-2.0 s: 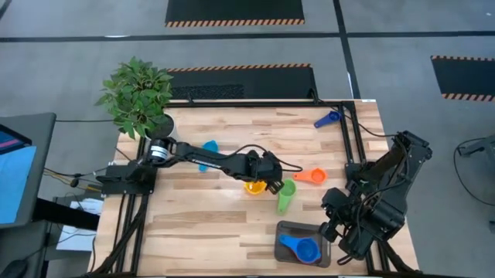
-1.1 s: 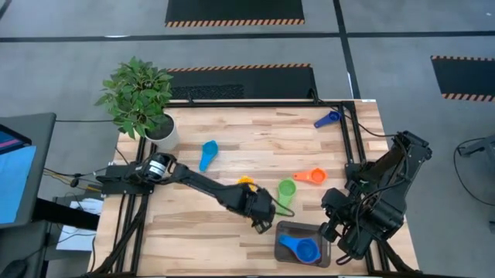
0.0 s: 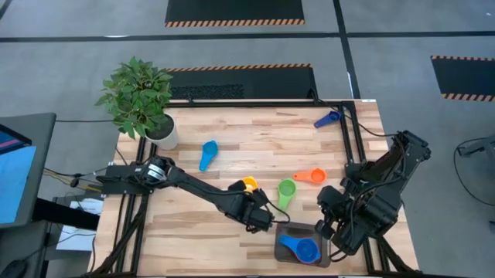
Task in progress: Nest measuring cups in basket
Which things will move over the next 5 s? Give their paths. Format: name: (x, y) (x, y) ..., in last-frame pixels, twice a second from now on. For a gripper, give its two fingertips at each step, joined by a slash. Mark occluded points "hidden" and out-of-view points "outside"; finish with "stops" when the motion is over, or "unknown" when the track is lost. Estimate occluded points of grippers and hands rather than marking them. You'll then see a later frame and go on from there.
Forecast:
robot's left gripper: (252, 205)/(252, 205) (241, 205)/(241, 205) (228, 198)/(228, 198) (193, 201)/(193, 201) (176, 212)/(176, 212) (177, 209)/(177, 209) (178, 210)/(178, 210) (178, 210)/(178, 210) (180, 208)/(180, 208) stops
robot's right gripper: (318, 203)/(319, 201) (318, 203)/(318, 201) (313, 197)/(314, 196) (288, 198)/(289, 196) (261, 200)/(261, 199) (235, 203)/(236, 199) (234, 207)/(236, 198) (236, 207)/(238, 200) (249, 206)/(249, 205) (266, 207)/(266, 206) (285, 218)/(284, 218)

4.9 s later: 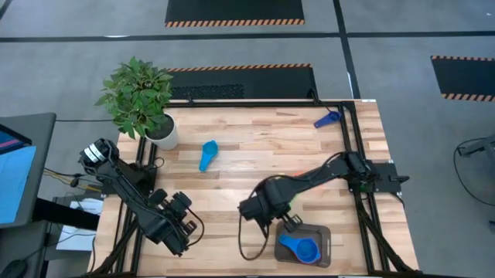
yellow measuring cup: hidden (299, 225) (306, 233) (309, 241) (309, 244) (307, 243) (307, 240) (308, 240) (308, 240) (309, 239) hidden
robot's left gripper: (182, 207)/(182, 207) (187, 210)/(187, 210) (200, 218)/(200, 218) (200, 219)/(200, 219) (201, 219)/(201, 219) (202, 218)/(202, 218) (202, 218)/(202, 218) (202, 218)/(202, 218) (202, 217)/(202, 217) stops
robot's right gripper: (282, 212)/(281, 212) (306, 245)/(306, 245) (321, 255)/(320, 254) (318, 253)/(317, 253) (319, 260)/(317, 258) (317, 261)/(314, 258) (318, 259)/(312, 253) (322, 254)/(317, 243) (323, 254)/(323, 246) (326, 245)/(327, 240) (320, 235)/(323, 230)

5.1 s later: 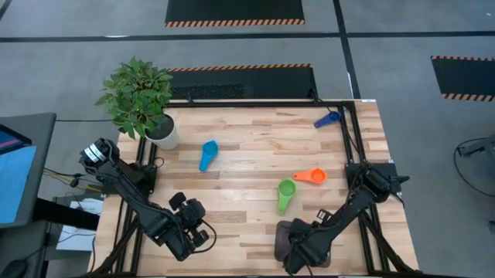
robot's left gripper: (204, 214)/(204, 214) (206, 212)/(206, 212) (206, 212)/(206, 212) (206, 212)/(206, 212) (208, 218)/(208, 218) (213, 222)/(213, 222) (213, 221)/(213, 221) (242, 244)/(242, 244) (266, 270)/(266, 270) outside (279, 270)/(279, 270)
robot's right gripper: (319, 234)/(321, 229) (315, 238)/(317, 234) (308, 232)/(310, 228) (313, 229)/(314, 228) (313, 223)/(313, 222) (311, 214)/(312, 213) (296, 225)/(297, 224) (297, 222)/(298, 221) (298, 221)/(299, 220) (298, 222)/(298, 221) (294, 228)/(295, 226)

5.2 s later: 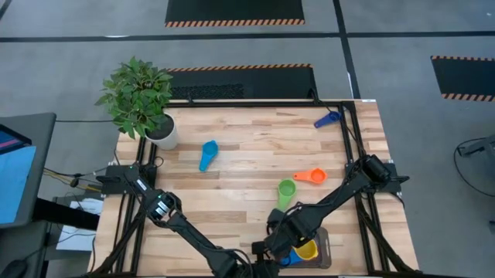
robot's left gripper: (279, 269)/(279, 269) (278, 271)/(278, 271) (271, 276)/(271, 276) (247, 237)/(247, 237) (222, 202)/(222, 202) (198, 187)/(198, 187) (208, 191)/(208, 191) (211, 193)/(211, 193) (212, 189)/(212, 189) stops
robot's right gripper: (289, 233)/(289, 232) (292, 238)/(293, 237) (312, 237)/(313, 235) (309, 221)/(310, 220) (293, 186)/(294, 184) (288, 175)/(289, 174) (296, 184)/(297, 183) (299, 166)/(300, 164) (292, 180)/(292, 180) (287, 189)/(291, 185) (289, 186)/(299, 180)

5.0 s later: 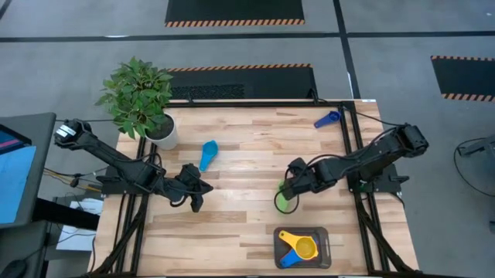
green measuring cup: (285, 195) (282, 197) (279, 198) (279, 199) (277, 202) (277, 203) (275, 203) (276, 210) (287, 229) (297, 244) (297, 246)
robot's right gripper: (289, 186)/(299, 180) (285, 191)/(294, 185) (284, 192)/(291, 187) (282, 184)/(288, 178) (279, 189)/(278, 180) (279, 194)/(277, 186) (280, 194)/(280, 193) (284, 195)/(284, 194) (307, 228)/(308, 227) (314, 247)/(315, 247) (314, 245)/(315, 245)

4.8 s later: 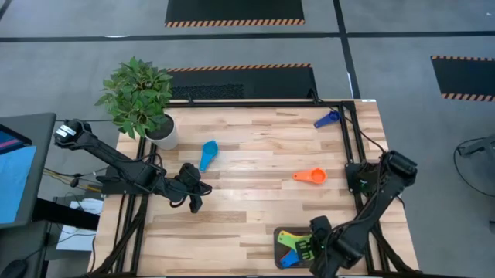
robot's left gripper: (212, 188)/(212, 188) (212, 188)/(212, 188) (212, 188)/(212, 188) (212, 188)/(212, 188) (212, 190)/(212, 190) (218, 170)/(218, 170) (235, 159)/(237, 160) (230, 164)/(232, 166) (232, 165)/(236, 168) (221, 163)/(224, 167) (213, 162)/(216, 165)
robot's right gripper: (314, 244)/(315, 244) (312, 246)/(317, 245) (310, 246)/(320, 244) (296, 229)/(301, 226) (279, 187)/(282, 184) (298, 166)/(301, 163) (325, 152)/(328, 150) (327, 154)/(330, 152) (322, 163)/(324, 160) (330, 158)/(333, 155) (325, 164)/(328, 161)

